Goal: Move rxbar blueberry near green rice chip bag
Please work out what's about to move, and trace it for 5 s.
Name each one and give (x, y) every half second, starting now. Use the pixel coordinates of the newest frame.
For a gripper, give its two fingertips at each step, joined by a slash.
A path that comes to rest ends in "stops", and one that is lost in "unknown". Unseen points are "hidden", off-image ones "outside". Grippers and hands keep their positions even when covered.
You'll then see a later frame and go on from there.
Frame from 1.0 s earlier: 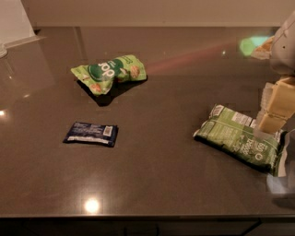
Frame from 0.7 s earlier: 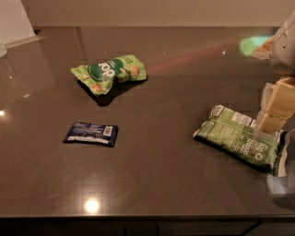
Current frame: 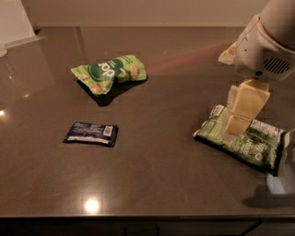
robot gripper with yellow fingers: (227, 137)/(220, 59) (196, 148)/(193, 72) (165, 158)/(165, 85) (138, 167)/(141, 98) (116, 173)/(123, 108) (104, 170)/(113, 109) (95, 166)/(108, 107) (93, 161)/(106, 109) (90, 155)/(100, 113) (91, 144)/(97, 117) (93, 136)/(95, 119)

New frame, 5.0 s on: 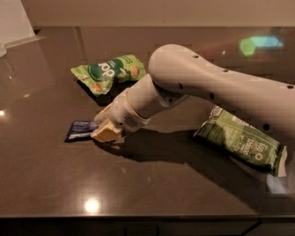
dark blue rxbar blueberry bar: (92, 131) (92, 131) (92, 131) (92, 131) (100, 111) (111, 81) (117, 50) (122, 52) (128, 59) (132, 66) (134, 72)
robot gripper with yellow fingers: (93, 136)/(95, 119) (93, 136)/(95, 119) (93, 136)/(95, 119) (93, 136)/(95, 119) (102, 116)/(104, 101) (114, 86)/(116, 73) (120, 55)/(123, 42) (125, 55)/(127, 43) (130, 62)/(133, 50) (133, 68)/(136, 58) (135, 74)/(138, 64)

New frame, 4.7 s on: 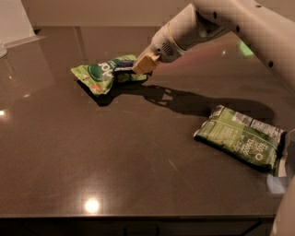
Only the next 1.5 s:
dark blue rxbar blueberry bar: (133, 69) (134, 73) (135, 81) (136, 87)
robot gripper with yellow fingers: (134, 71)/(136, 61) (136, 76)/(139, 65) (134, 83)/(141, 67) (132, 88)/(142, 67)

